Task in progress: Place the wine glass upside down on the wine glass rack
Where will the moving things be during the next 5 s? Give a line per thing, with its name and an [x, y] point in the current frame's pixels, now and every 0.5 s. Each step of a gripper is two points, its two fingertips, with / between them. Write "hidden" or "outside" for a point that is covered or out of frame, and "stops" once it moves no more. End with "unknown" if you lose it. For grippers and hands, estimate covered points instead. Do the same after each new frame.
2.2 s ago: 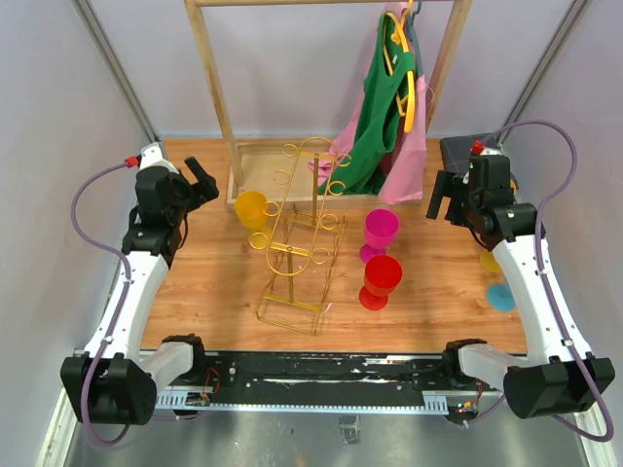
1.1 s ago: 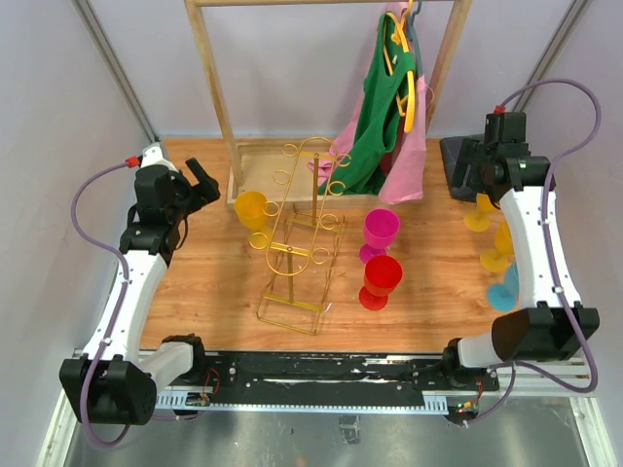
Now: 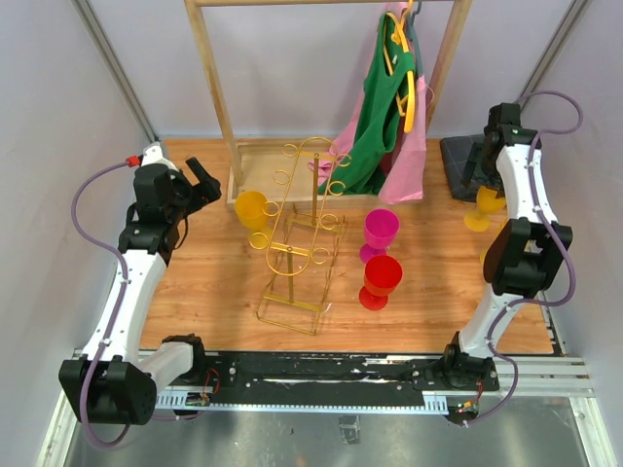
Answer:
yellow wine glass: [488, 204] [487, 205] [487, 207] [489, 181] [494, 134] [491, 89] [440, 60] [365, 83] [305, 105] [281, 100] [275, 101]
robot's left gripper: [186, 196]/[215, 182] [186, 198]/[216, 183] [186, 198]/[215, 184] [185, 196]/[214, 182] [191, 186]/[217, 171] [207, 155]/[228, 142] [233, 135]/[240, 125] [250, 116]/[238, 108] [242, 115]/[211, 114] [231, 114]/[199, 119] [223, 112]/[198, 116]
robot's right gripper: [470, 189]/[497, 197] [471, 188]/[489, 193] [476, 192]/[479, 193] [481, 185]/[482, 186] [505, 151]/[506, 151] [490, 91]/[491, 91] [456, 70]/[456, 69] [378, 101]/[378, 100] [337, 115]/[336, 114] [316, 102]/[315, 101] [309, 106]/[307, 105]

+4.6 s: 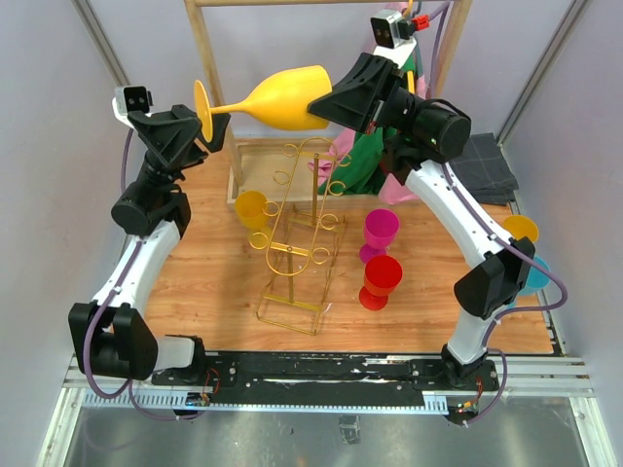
yellow wine glass: [275, 99] [275, 101] [272, 102] [264, 99] [256, 90] [252, 86] [252, 88] [241, 100] [253, 135] [276, 151] [284, 158]
robot's left gripper: [226, 112]/[199, 117] [220, 113]/[196, 117] [207, 120]/[203, 121] [201, 120]/[201, 120] [193, 118]/[193, 118] [192, 109]/[192, 109] [217, 91]/[217, 91] [227, 94]/[227, 94] [242, 126]/[242, 126] [265, 137]/[265, 137] [275, 144]/[275, 144]
robot's right gripper: [309, 105]/[308, 104] [308, 107]/[307, 106] [305, 108]/[304, 107] [303, 110]/[298, 108] [319, 115]/[305, 109] [351, 120]/[337, 112] [371, 157]/[365, 138] [369, 181]/[369, 163] stops

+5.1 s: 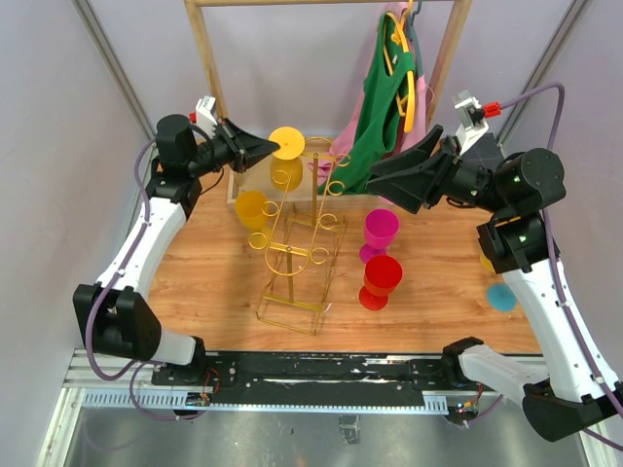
yellow wine glass: [286, 161] [288, 165] [290, 174] stops
yellow wine glass: [254, 215] [254, 215] [254, 215] [254, 215] [254, 215] [254, 215] [254, 215] [254, 215] [257, 215] [254, 210] [236, 196]
robot's left gripper: [278, 146]/[278, 146] [281, 151]/[281, 151] [281, 155]/[282, 151] [277, 165]/[284, 153] [232, 145]/[242, 133] [215, 186]/[231, 179] [221, 197]/[237, 193] [233, 204]/[246, 201] [235, 206]/[239, 205] [238, 208]/[238, 208] [218, 197]/[218, 197]

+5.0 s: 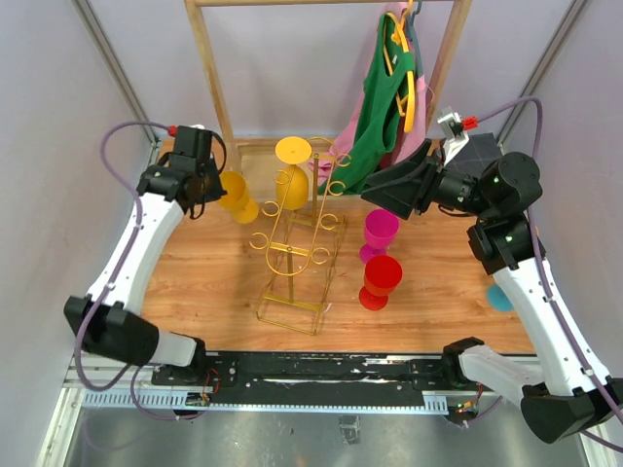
yellow wine glass: [235, 195] [213, 157] [219, 129] [262, 105] [253, 106] [239, 113] [235, 115] [234, 119] [235, 121] [263, 100] [339, 105]
robot's left gripper: [214, 194]/[214, 194] [188, 162]/[188, 162] [191, 137]/[191, 137] [240, 106]/[240, 106] [241, 108]/[241, 108] [231, 112]/[231, 112] [228, 113]/[228, 113] [228, 117]/[228, 117] [230, 118]/[226, 119] [237, 116]/[213, 119] [233, 121]/[213, 123]
robot's right gripper: [362, 192]/[366, 178] [361, 188]/[365, 176] [341, 180]/[346, 168] [362, 177]/[367, 162] [359, 158]/[360, 146] [363, 107]/[348, 99] [331, 120]/[309, 109] [305, 110]/[292, 105] [294, 115]/[293, 115] [313, 117]/[312, 116] [384, 124]/[383, 122]

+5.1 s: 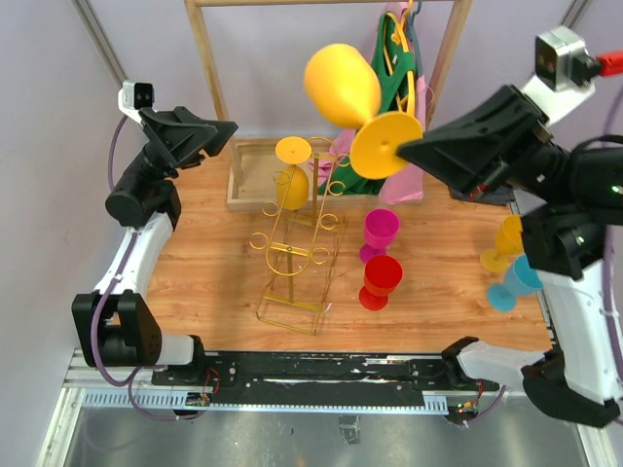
yellow wine glass: [358, 108] [373, 155] [384, 165] [376, 170] [369, 169] [362, 171] [355, 171] [347, 168] [348, 169] [347, 172] [343, 176]
robot's left gripper: [234, 123]/[215, 125] [236, 129]/[218, 130] [236, 135]/[219, 137] [236, 136]/[219, 137] [237, 136]/[220, 137] [238, 138]/[221, 137] [239, 139]/[223, 139] stops
robot's right gripper: [395, 140]/[394, 138] [381, 171]/[381, 170] [396, 163]/[397, 164] [387, 160]/[387, 161] [381, 158]/[381, 158] [372, 158]/[373, 158] [362, 156]/[362, 157] [355, 153]/[355, 154] [358, 155]/[358, 155] [357, 157]/[357, 158] [350, 162]/[351, 163]

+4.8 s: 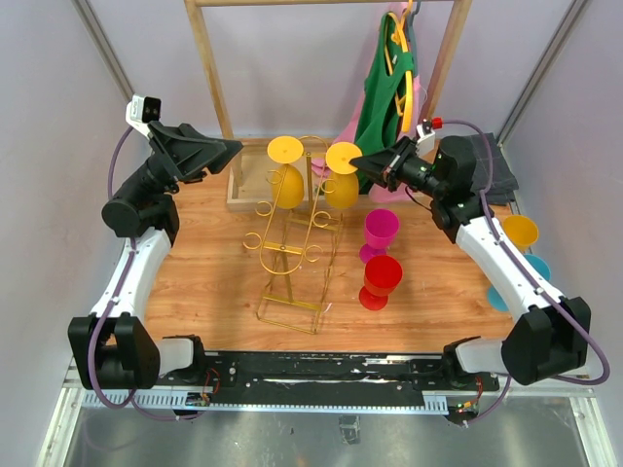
robot's right gripper: [351, 162]/[351, 163] [351, 160]/[351, 161] [351, 154]/[351, 154] [347, 157]/[347, 158] [342, 163]/[344, 167] [347, 160]/[350, 170] [374, 181]/[381, 191] [393, 212]/[407, 218] [392, 221]/[408, 226] [386, 227]/[402, 232] [394, 229]/[397, 230]

